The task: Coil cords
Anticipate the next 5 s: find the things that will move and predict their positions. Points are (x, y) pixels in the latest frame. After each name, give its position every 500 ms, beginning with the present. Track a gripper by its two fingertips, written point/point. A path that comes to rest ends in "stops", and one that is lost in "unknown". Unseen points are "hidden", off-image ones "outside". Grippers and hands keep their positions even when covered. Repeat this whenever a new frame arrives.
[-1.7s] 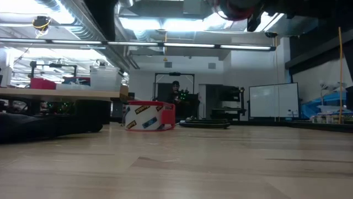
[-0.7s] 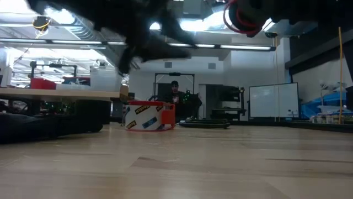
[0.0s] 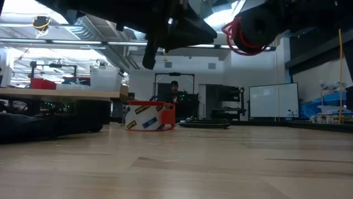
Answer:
black spool: (257, 31) (253, 36) (253, 39) (251, 36) (247, 34) (244, 28) (242, 20) (239, 12) (238, 10) (247, 8) (253, 7)
red cord: (243, 36) (244, 41) (241, 47) (239, 45) (235, 45) (232, 42) (229, 38) (226, 33) (223, 34) (237, 38) (251, 38)
robot's left gripper: (213, 39)/(215, 37) (219, 42)/(225, 30) (219, 45)/(225, 34) (218, 49)/(224, 39) (221, 45)/(221, 44) (221, 40)/(221, 39) (217, 44)/(217, 44) (214, 50)/(214, 50) (210, 65)/(217, 56) (188, 76)/(192, 70) (206, 38)/(210, 32)
robot's right gripper: (235, 20)/(235, 20) (234, 28)/(234, 29) (235, 31)/(234, 31) (234, 26)/(234, 27) (231, 21)/(231, 21) (228, 22)/(228, 22) (226, 16)/(226, 16) outside outside (230, 5)/(229, 5) outside

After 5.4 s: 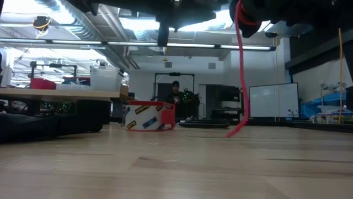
black spool: (250, 9) (242, 7) (241, 5) (240, 3) (240, 2) (240, 2) (240, 4) (232, 7) (205, 7) (205, 3) (206, 0)
red cord: (247, 42) (228, 36) (226, 33) (225, 30) (225, 29) (224, 28) (224, 29) (216, 33) (189, 27) (192, 20) (195, 14)
robot's left gripper: (217, 15)/(220, 8) (219, 8)/(222, 0) (220, 8)/(223, 1) (221, 6)/outside (224, 3)/outside (225, 1)/(225, 1) (224, 4)/(224, 4) (221, 11)/(221, 11) (192, 5)/(192, 5) (192, 7)/(192, 7) outside
robot's right gripper: outside outside outside outside outside outside outside outside/(220, 0) outside/(223, 8) (217, 32)/(216, 43) (204, 26)/(203, 39)

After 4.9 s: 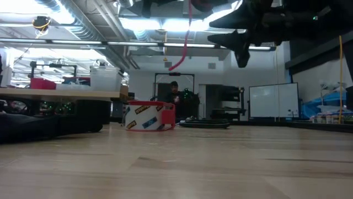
black spool: (206, 0) (205, 0) (203, 5) (201, 6) (200, 3) (201, 0) (200, 0) (201, 0) (200, 5) (198, 11) (197, 15)
red cord: (195, 14) (196, 15) (194, 21) (192, 23) (192, 19) (193, 15) (195, 13) (197, 16) stops
robot's left gripper: outside outside (189, 11)/(189, 11) (188, 9)/(188, 9) (189, 3)/(189, 3) (189, 0)/(189, 0) outside outside outside (185, 16)/(185, 16) (184, 22)/(184, 22)
robot's right gripper: (209, 27)/(208, 39) (176, 21)/(173, 36) (178, 29)/(177, 42) (185, 44)/(186, 55) (186, 50)/(190, 58) (185, 44)/(188, 53) (185, 44)/(187, 49) (188, 53)/(189, 53) (213, 50)/(213, 50) (216, 18)/(216, 18) (212, 1)/(212, 1)

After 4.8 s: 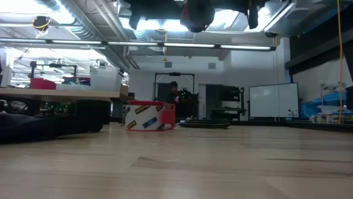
black spool: (198, 14) (196, 16) (195, 17) (195, 15) (195, 10) (196, 6) (198, 2) (197, 4) (194, 13) (189, 24) (186, 26)
red cord: (197, 13) (198, 19) (199, 24) (200, 24) (201, 22) (201, 19) (199, 17) (198, 17) (198, 27) (194, 34) (187, 30)
robot's left gripper: (185, 17)/(185, 17) (183, 22)/(183, 22) (183, 21)/(183, 21) (182, 16)/(182, 16) (182, 15)/(182, 15) (186, 8)/(186, 8) (187, 3)/(187, 3) (187, 2)/(187, 2) (183, 6)/(183, 6) (175, 28)/(175, 28) (173, 31)/(173, 31)
robot's right gripper: (212, 4)/(212, 4) (216, 21)/(217, 21) (223, 36)/(223, 37) (224, 35)/(224, 35) (228, 45)/(228, 45) (215, 46)/(215, 46) (205, 42)/(205, 42) (207, 46)/(207, 46) (216, 60)/(216, 60) (215, 45)/(215, 45) (205, 20)/(205, 21)

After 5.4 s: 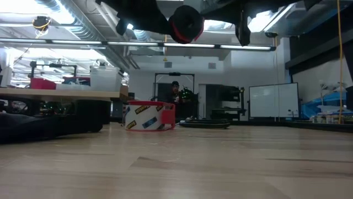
black spool: (186, 24) (183, 31) (182, 35) (182, 35) (182, 32) (180, 35) (177, 39) (180, 39) (186, 36) (192, 33) (206, 37)
red cord: (185, 28) (185, 33) (183, 37) (182, 37) (181, 35) (179, 37) (176, 41) (179, 40) (185, 37) (191, 34) (203, 38)
robot's left gripper: (173, 32)/(173, 32) (173, 37)/(173, 37) (168, 42)/(168, 42) (167, 42)/(167, 42) (169, 39)/(169, 39) (163, 46)/(163, 46) (162, 46)/(162, 46) (162, 44)/(162, 44) (170, 38)/(170, 38) (179, 41)/(179, 41) (195, 47)/(195, 47)
robot's right gripper: (202, 18)/(202, 18) (194, 22)/(195, 23) (195, 26)/(195, 27) (195, 27)/(195, 27) (194, 20)/(196, 29) (194, 19)/(196, 30) (194, 19)/(196, 29) (194, 21)/(194, 22) (192, 8)/(192, 9) (191, 4)/(191, 4) (192, 3)/(192, 6)

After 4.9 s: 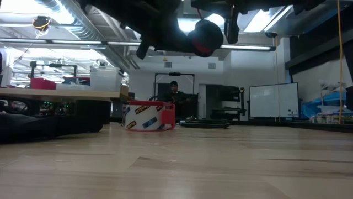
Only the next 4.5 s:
black spool: (205, 38) (207, 33) (203, 44) (213, 34) (218, 26) (219, 19) (221, 10) (220, 12) (219, 18) (198, 93)
red cord: (202, 39) (206, 35) (202, 44) (211, 35) (215, 29) (217, 24) (220, 14) (217, 30) (213, 51) (197, 109)
robot's left gripper: (194, 50)/(194, 50) (197, 43)/(197, 43) (190, 56)/(190, 56) (195, 50)/(195, 50) (201, 41)/(201, 41) (202, 35)/(202, 35) (200, 26)/(200, 26) (197, 18)/(197, 18) (202, 36)/(202, 36) (197, 47)/(197, 47)
robot's right gripper: (192, 3)/(192, 5) (192, 4)/(192, 7) (192, 4)/(192, 6) outside/(191, 2) outside outside outside/(191, 8) (189, 7)/(189, 19) (222, 25)/(218, 41) (233, 43)/(233, 54)

